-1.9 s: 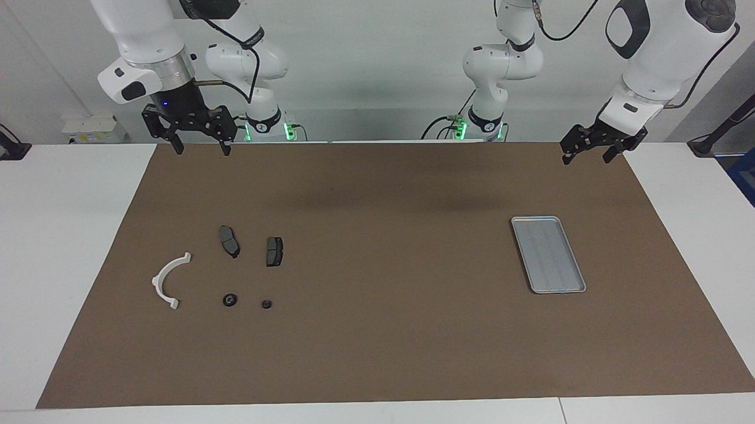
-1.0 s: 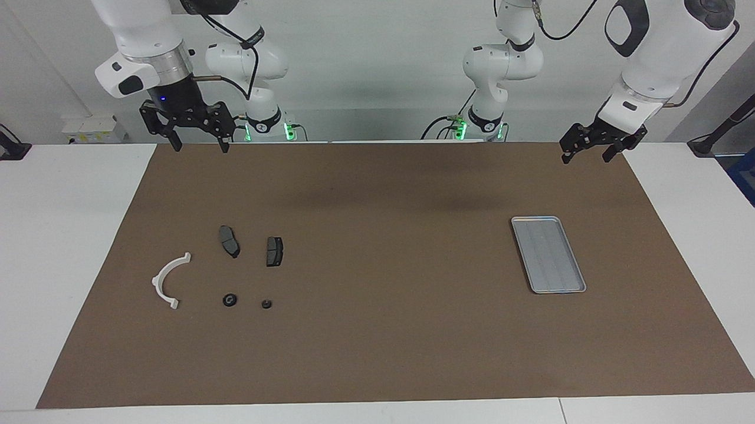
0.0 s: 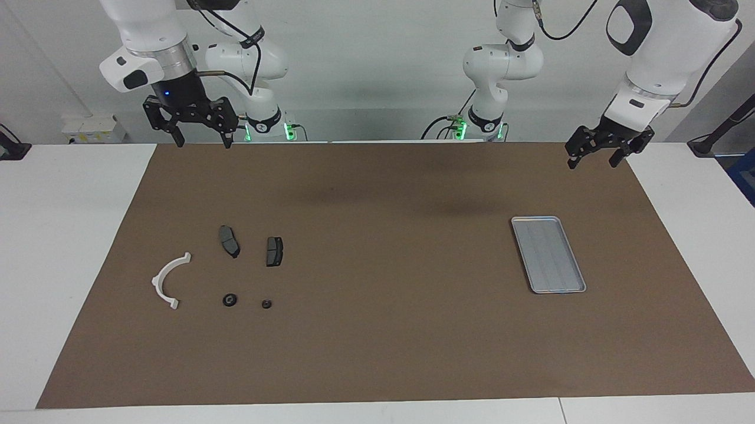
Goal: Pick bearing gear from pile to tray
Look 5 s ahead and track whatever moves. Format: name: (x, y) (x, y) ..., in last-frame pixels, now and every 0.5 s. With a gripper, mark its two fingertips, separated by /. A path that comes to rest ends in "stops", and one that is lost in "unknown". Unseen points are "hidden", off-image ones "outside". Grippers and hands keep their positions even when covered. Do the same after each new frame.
small black bearing gear: (267, 304) (267, 304) (267, 304) (267, 304) (267, 304) (267, 304) (266, 304) (264, 302) (263, 280) (305, 239) (364, 237)
robot's left gripper: (577, 168)/(616, 166) (606, 194)/(648, 190) (636, 207)/(680, 202) (622, 207)/(664, 203) (595, 189)/(635, 185) (577, 174)/(614, 170) (566, 168)/(603, 165) (563, 165)/(600, 163) (559, 159)/(596, 156) stops
robot's right gripper: (185, 146)/(228, 147) (200, 200)/(240, 201) (219, 261)/(253, 265) (243, 285)/(275, 294) (249, 296)/(275, 305) (252, 298)/(274, 306) (258, 302)/(266, 305) (258, 302)/(265, 305) (250, 277)/(258, 280) (301, 231)/(310, 235) (373, 225)/(381, 228)

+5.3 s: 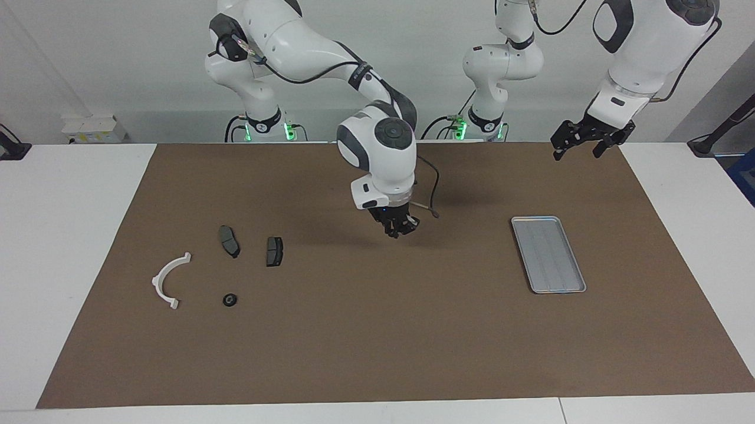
small black bearing gear: (395, 236) (405, 250) stops
robot's left gripper: (559, 157)/(596, 154) (554, 169)/(590, 166) (552, 168)/(587, 165) (550, 171)/(585, 167) (540, 176)/(573, 171) (465, 213)/(497, 206) (420, 255)/(449, 245) (390, 253)/(419, 243) (393, 257)/(420, 247) stops
robot's right gripper: (388, 233)/(396, 236) (400, 249)/(407, 253) (405, 253)/(412, 256) (403, 256)/(410, 259) (394, 251)/(411, 260) (320, 256)/(349, 269) (230, 275)/(261, 283) (208, 282)/(241, 291) (215, 287)/(247, 294) (213, 292)/(242, 299) (215, 296)/(243, 303)

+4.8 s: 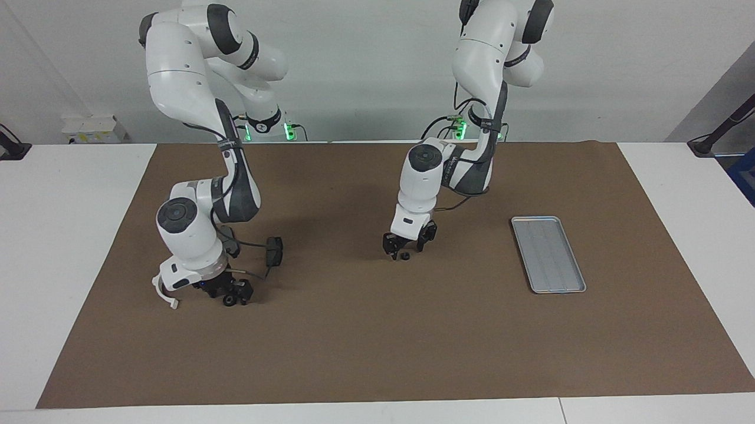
small black bearing gear: (406, 256) (406, 256) (430, 259) (561, 243) (549, 233) (542, 235) (536, 235) (537, 236) (537, 236) hidden (537, 236)
larger black bearing gear: (230, 300) (230, 300) (229, 300) (231, 286) (264, 243) (339, 226) (385, 234) (402, 251) stops
robot's left gripper: (393, 259)/(418, 250) (402, 258)/(410, 256) (438, 266)/(445, 264) (557, 244)/(566, 243) (548, 234)/(556, 233) (541, 234)/(549, 234) (534, 236)/(541, 236) (530, 237)/(545, 237) (519, 247)/(544, 244) (502, 253)/(526, 250) (418, 248)/(442, 241)
robot's right gripper: (214, 295)/(243, 302) (221, 299)/(239, 303) (223, 299)/(235, 302) (223, 285)/(235, 288) (256, 241)/(270, 243) (333, 221)/(346, 226) (378, 231)/(389, 237) (396, 250)/(406, 255) (396, 252)/(406, 258) (378, 247)/(403, 261) (315, 253)/(348, 265)

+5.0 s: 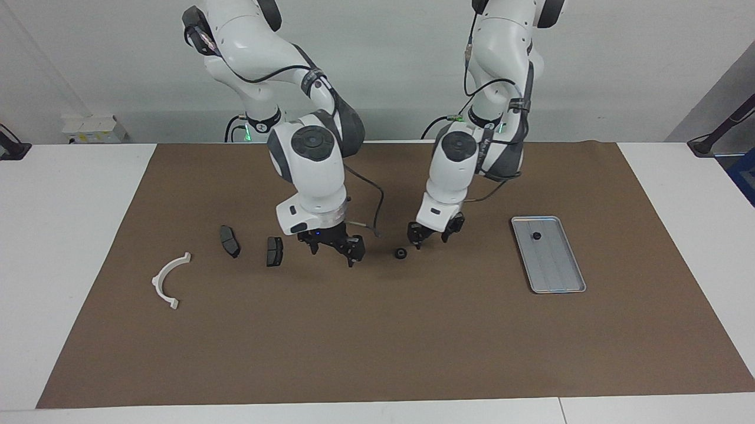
larger black bearing gear: (401, 253) (401, 253) (401, 253) (401, 253) (401, 253) (401, 253) (422, 262) (497, 269) (545, 262) (552, 257) (549, 256)
robot's left gripper: (418, 248)/(442, 242) (384, 241)/(408, 235) (391, 249)/(413, 243) (390, 253)/(411, 247) (394, 252)/(404, 249) (394, 252)/(404, 249) (412, 259)/(422, 256) (488, 266)/(498, 263) (542, 258)/(553, 257) (548, 250)/(558, 250) (544, 252)/(554, 251)
robot's right gripper: (315, 253)/(349, 265) (257, 268)/(295, 270) (244, 267)/(282, 270) (230, 272)/(270, 268) (196, 255)/(239, 246) (184, 186)/(230, 180) (190, 160)/(235, 159) (194, 145)/(238, 145) (195, 145)/(239, 146) (190, 150)/(234, 151) (185, 151)/(230, 151)

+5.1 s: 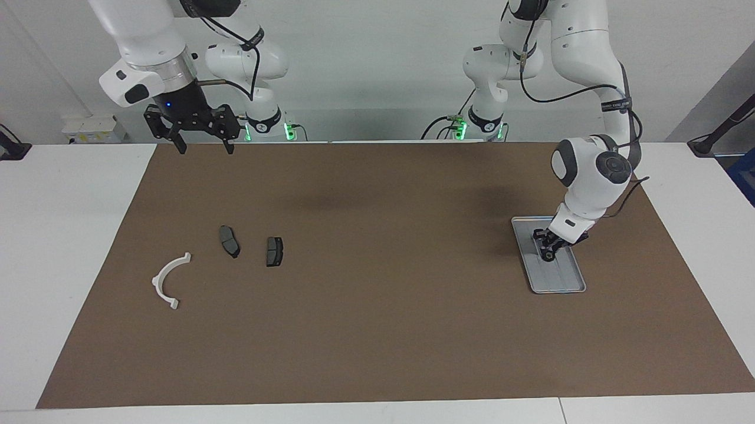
robot's left gripper: (543, 252)/(553, 251) (543, 252)/(553, 251) (540, 252)/(553, 251) (537, 254)/(564, 253) (574, 241)/(609, 237) (587, 205)/(621, 197) (579, 185)/(614, 179) (575, 180)/(610, 176) (558, 179)/(596, 177) stops

